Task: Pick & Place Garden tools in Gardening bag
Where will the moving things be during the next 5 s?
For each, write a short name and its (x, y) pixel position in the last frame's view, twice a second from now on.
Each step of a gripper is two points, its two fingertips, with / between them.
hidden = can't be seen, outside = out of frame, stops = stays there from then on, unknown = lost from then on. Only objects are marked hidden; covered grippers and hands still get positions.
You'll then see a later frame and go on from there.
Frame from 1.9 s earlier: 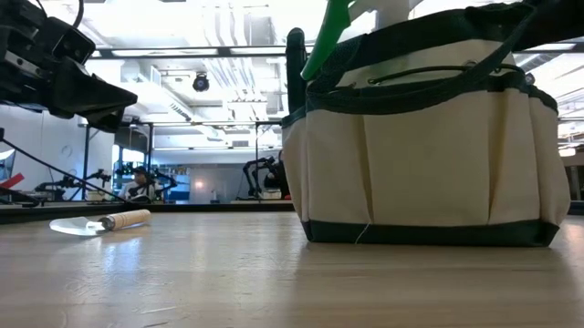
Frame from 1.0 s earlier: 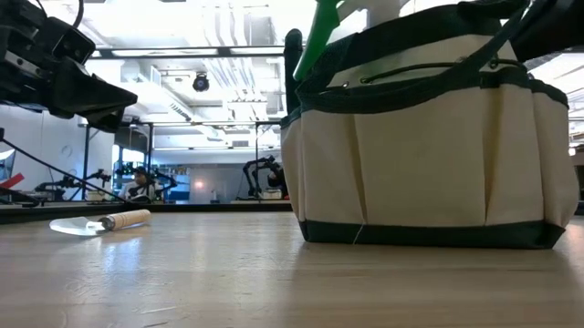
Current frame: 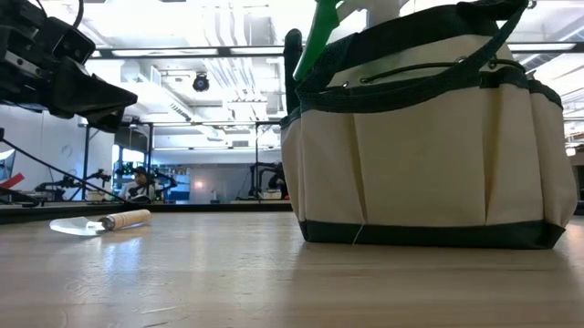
robot's right gripper: (477, 5)/(468, 2) (444, 10)/(443, 11) (403, 13)/(401, 16) (421, 63)/(420, 64) (433, 76)/(432, 79) (383, 120)/(382, 122) (358, 136)/(358, 137) (345, 150)/(345, 150) (358, 166)/(357, 167) (358, 181)/(356, 182) (353, 190)/(352, 190)

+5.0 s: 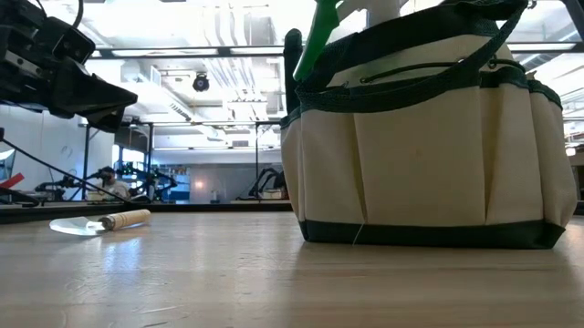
robot's right gripper: (353, 190)/(352, 190) (355, 202)/(354, 201) (354, 210)/(354, 210) (357, 210)/(356, 210) (362, 189)/(362, 188) (368, 153)/(368, 152) (385, 127)/(384, 126) (384, 88)/(383, 86) (390, 48)/(389, 45) (386, 46)/(385, 43) outside

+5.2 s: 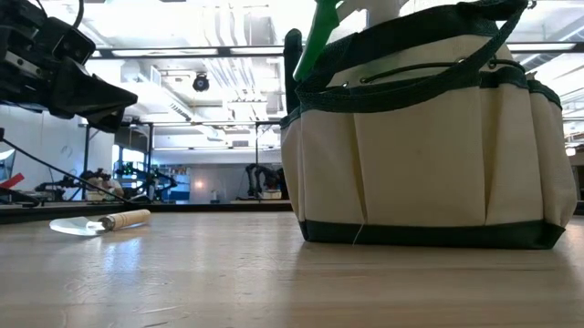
metal hand rake: hidden hidden (411, 27) (412, 39) (414, 53) (432, 73) (460, 97) (489, 120) (500, 129) stops
robot's right gripper: outside outside outside (357, 19)/(354, 25) (367, 66)/(365, 71) (378, 76)/(376, 81) (374, 97)/(372, 102) (378, 101)/(375, 106) (381, 105)/(378, 111) (384, 97)/(376, 111) (391, 63)/(379, 79)

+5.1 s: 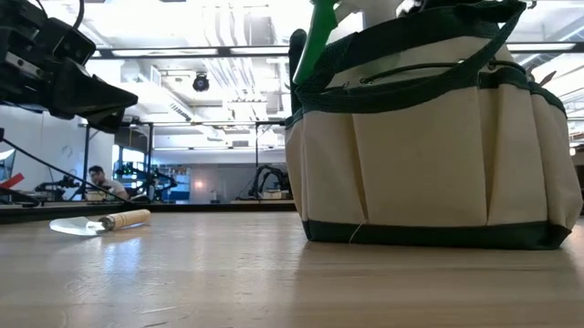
robot's left gripper: (134, 111)/(132, 110) (134, 111)/(132, 110) (134, 111)/(132, 110) (134, 111)/(132, 110) (136, 104)/(134, 103) (140, 11)/(138, 9) (184, 12)/(183, 10) (198, 8)/(195, 5) (197, 19)/(193, 15) (224, 15)/(220, 11) (239, 42)/(234, 38)
robot's right gripper: (393, 53)/(382, 68) (423, 49)/(418, 53) (476, 65)/(475, 66) (508, 101)/(508, 101) (496, 97)/(496, 97) (492, 95)/(492, 95) (471, 91)/(471, 91) (485, 116)/(484, 116) (474, 120)/(474, 120) (460, 116)/(460, 116) (439, 134)/(439, 134)

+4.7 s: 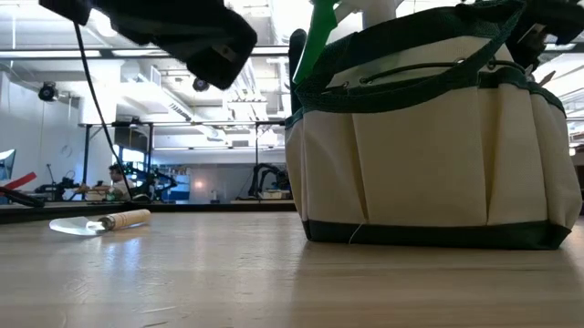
canvas gardening bag: (433, 129) (433, 129) (433, 129) (434, 130) (438, 132) (439, 137) (403, 143) (360, 144) (349, 144) stops
metal hand rake: (500, 129) (500, 129) (500, 129) (504, 128) (517, 121) (527, 115) (495, 102) (452, 95) (437, 97) stops
white and green spray bottle: (380, 97) (380, 97) (380, 97) (380, 97) (373, 105) (356, 118) (326, 130) (302, 137) (292, 138) stops
green-handled pruning shears: hidden hidden hidden hidden hidden (491, 102) (444, 98) (386, 95) (372, 97) stops
robot's left gripper: (232, 30)/(227, 26) (248, 71)/(244, 68) (275, 81)/(271, 77) (298, 98)/(296, 95) (306, 121)/(305, 119) (309, 138)/(308, 137) (305, 145)/(304, 143) (297, 154)/(296, 152) (287, 161)/(286, 160) (262, 155)/(261, 153) (233, 123)/(232, 122)
robot's right gripper: (449, 119)/(449, 119) (437, 147)/(437, 147) (437, 169)/(437, 169) (435, 164)/(435, 164) (437, 154)/(437, 154) (434, 145)/(434, 145) (428, 168)/(428, 168) (396, 154)/(396, 154) (397, 142)/(397, 142) (408, 128)/(408, 128) (425, 118)/(424, 118)

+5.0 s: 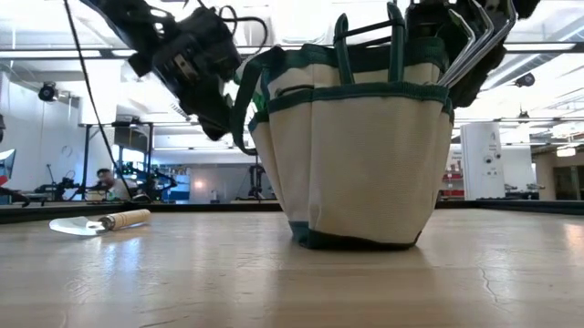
wooden-handled trowel: (100, 222) (100, 222) (100, 222) (100, 222) (100, 222) (100, 222) (114, 206) (132, 186) (184, 116) (230, 43) (243, 31)
robot's left gripper: (235, 125)/(234, 124) (191, 107)/(191, 105) (145, 144)/(146, 143) (135, 171)/(149, 165) (128, 196)/(150, 193) (125, 215)/(150, 214) (129, 223)/(138, 223) (162, 189)/(169, 189) (208, 87)/(212, 83) outside outside
robot's right gripper: (423, 117)/(423, 117) (437, 126)/(437, 126) (434, 133)/(434, 133) (433, 133)/(433, 133) (433, 133)/(433, 133) (432, 133)/(432, 133) (430, 134)/(430, 134) (429, 134)/(429, 134) (419, 130)/(419, 130) (387, 109)/(387, 109) (333, 26)/(333, 26)

